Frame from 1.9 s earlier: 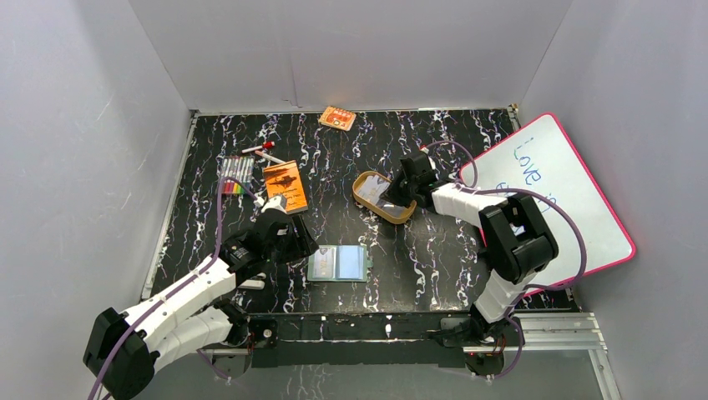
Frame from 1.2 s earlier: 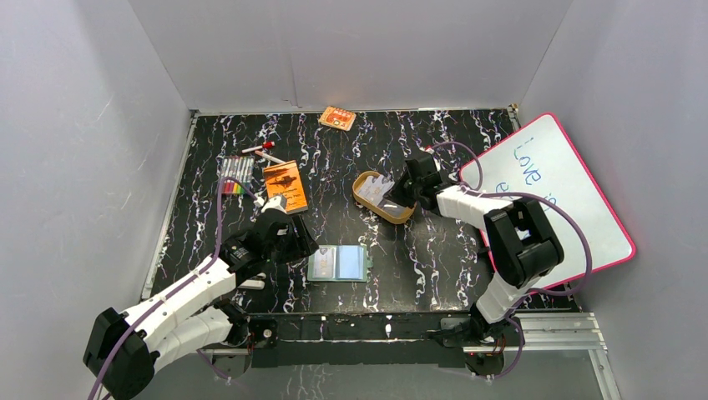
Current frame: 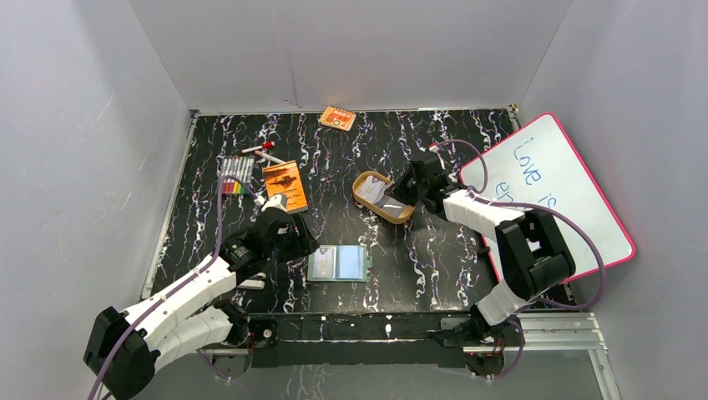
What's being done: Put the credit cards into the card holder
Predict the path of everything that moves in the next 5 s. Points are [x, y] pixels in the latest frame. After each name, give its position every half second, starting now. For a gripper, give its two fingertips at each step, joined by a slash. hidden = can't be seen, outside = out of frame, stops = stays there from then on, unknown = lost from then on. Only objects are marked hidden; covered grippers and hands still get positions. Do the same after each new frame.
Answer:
silver credit card: [375, 189] [376, 191] [378, 192] [375, 191] [374, 217] [367, 253] [369, 260] [366, 256] [365, 261] [360, 262] [356, 260]
robot's left gripper: [300, 249]/[317, 244] [300, 249]/[317, 244] [300, 249]/[317, 244] [299, 249]/[316, 244] [299, 255]/[316, 249] [300, 269]/[315, 262] [306, 272]/[315, 267] [309, 258]/[320, 254] [316, 263]/[323, 260] [319, 264]/[325, 262] [317, 264]/[331, 259]
robot's right gripper: [387, 191]/[387, 191] [385, 193]/[389, 196] [384, 199]/[386, 201] [388, 183]/[388, 183] [374, 234]/[374, 234] [369, 261]/[369, 261] [372, 264]/[372, 264] [369, 258]/[369, 258] [367, 264]/[367, 264] [361, 266]/[361, 266] [356, 263]/[356, 263]

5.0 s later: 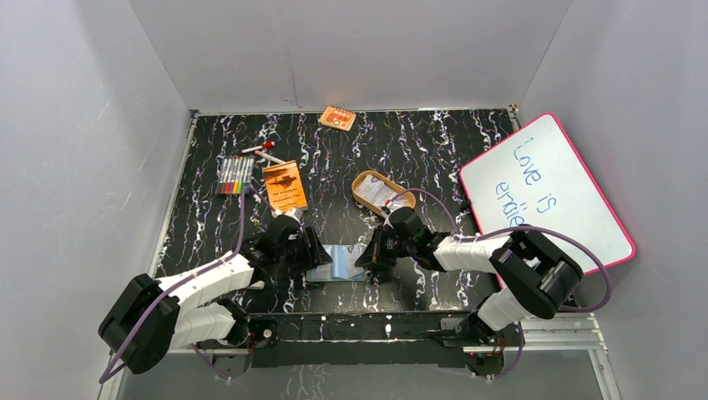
silver credit card: [356, 260] [355, 261] [354, 259] [357, 259] [354, 259] [351, 260] [342, 260] [333, 260] [337, 261] stops
robot's left gripper: [317, 265]/[331, 260] [326, 264]/[338, 261] [332, 265]/[334, 265] [331, 264]/[333, 264] [331, 264]/[332, 264] [325, 264]/[335, 261] [315, 259]/[333, 253] [307, 254]/[325, 249] [307, 265]/[315, 262] stops
robot's right gripper: [356, 263]/[356, 263] [355, 263]/[355, 263] [354, 263]/[354, 263] [361, 261]/[361, 261] [358, 266]/[358, 266] [354, 267]/[354, 267] [344, 262]/[344, 262] [332, 263]/[332, 263] [338, 264]/[338, 264] [345, 265]/[345, 265] [344, 260]/[344, 260]

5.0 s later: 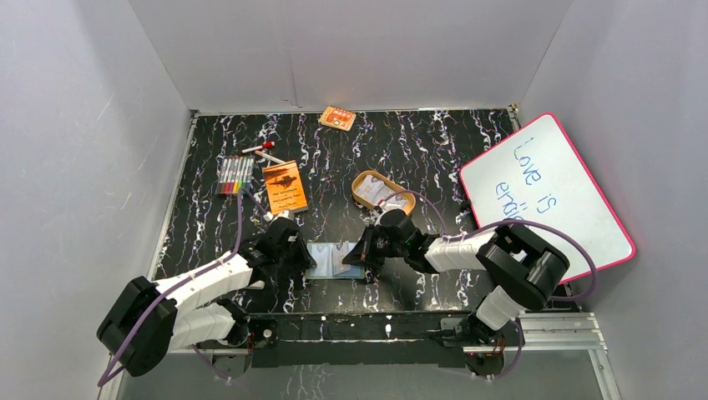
silver credit card: [342, 259] [340, 257] [340, 257] [340, 252] [337, 254] [335, 257] [332, 259] [328, 259] [325, 259] [323, 259] [319, 259]
robot's right gripper: [344, 260]/[344, 260] [342, 261]/[342, 261] [342, 261]/[342, 261] [341, 255]/[341, 255] [339, 259]/[339, 259] [336, 260]/[336, 260] [332, 262]/[332, 262] [329, 264]/[332, 265] [326, 262]/[333, 264] [323, 264]/[331, 265] [319, 264]/[328, 265]

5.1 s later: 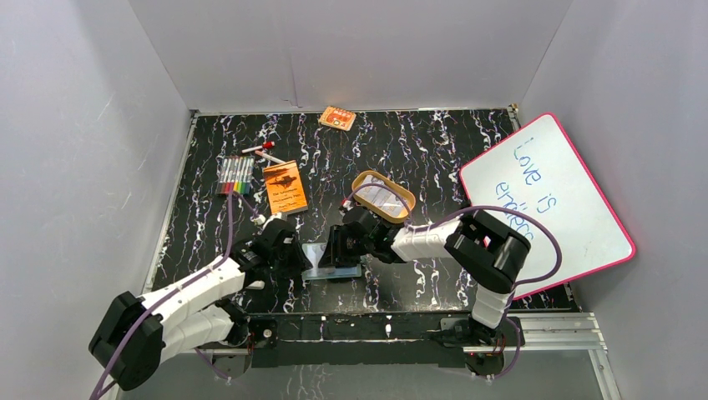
robot's right gripper: [319, 264]/[328, 265] [322, 262]/[333, 263] [325, 261]/[337, 261] [322, 262]/[334, 261] [329, 258]/[344, 256] [331, 254]/[347, 251] [328, 256]/[342, 252] [322, 262]/[336, 258] [323, 256]/[338, 251] stops

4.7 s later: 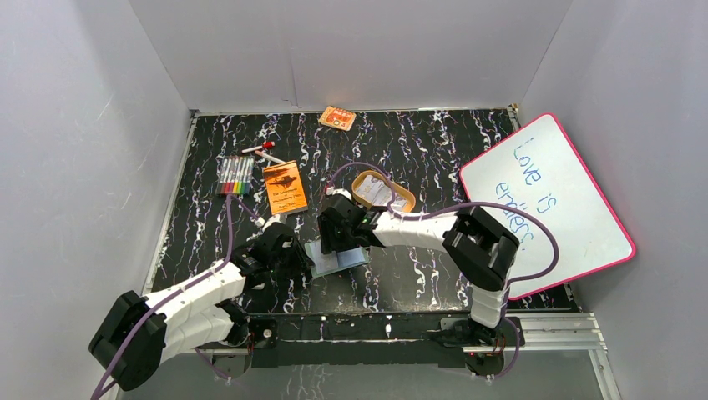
robot's left gripper: [307, 266]/[313, 263] [307, 266]/[313, 263] [307, 266]/[312, 263] [303, 265]/[308, 262] [295, 270]/[302, 266] [306, 258]/[313, 255] [295, 244]/[315, 234] [285, 249]/[306, 237] [283, 252]/[303, 239] stops
robot's right gripper: [323, 250]/[338, 247] [319, 252]/[332, 249] [312, 254]/[324, 252] [310, 254]/[324, 252] [327, 237]/[340, 235] [352, 256]/[363, 254] [375, 200]/[389, 204] [378, 189]/[391, 197] [374, 185]/[385, 195] [374, 185]/[380, 191] [377, 189]/[380, 191]

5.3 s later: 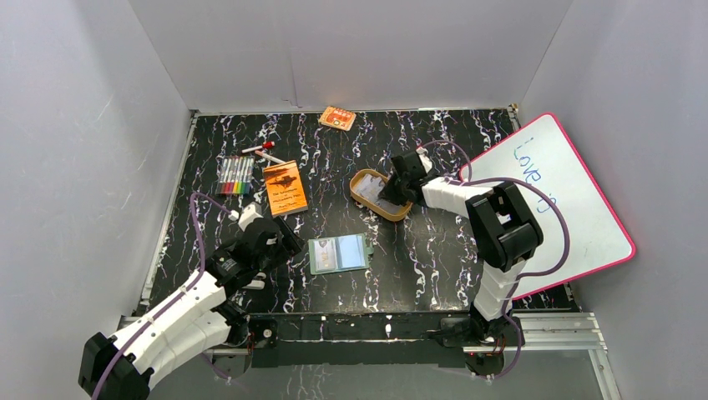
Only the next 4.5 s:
orange oval tray of cards: [381, 194] [381, 194] [381, 194] [381, 194] [381, 194] [382, 195] [389, 197] [395, 201] [393, 206] [393, 207]
robot's left gripper: [282, 254]/[302, 241] [282, 253]/[302, 240] [282, 253]/[301, 240] [281, 253]/[301, 240] [281, 254]/[301, 241] [281, 254]/[301, 242] [281, 254]/[301, 242] [284, 248]/[305, 237] [323, 203]/[347, 196] [350, 180]/[370, 183]
robot's right gripper: [381, 194]/[384, 196] [373, 189]/[383, 197] [374, 190]/[385, 200] [369, 182]/[378, 190] [367, 179]/[378, 186] [379, 194]/[391, 200] [398, 201]/[414, 203] [391, 207]/[405, 203] [387, 214]/[399, 209] [396, 193]/[411, 191]

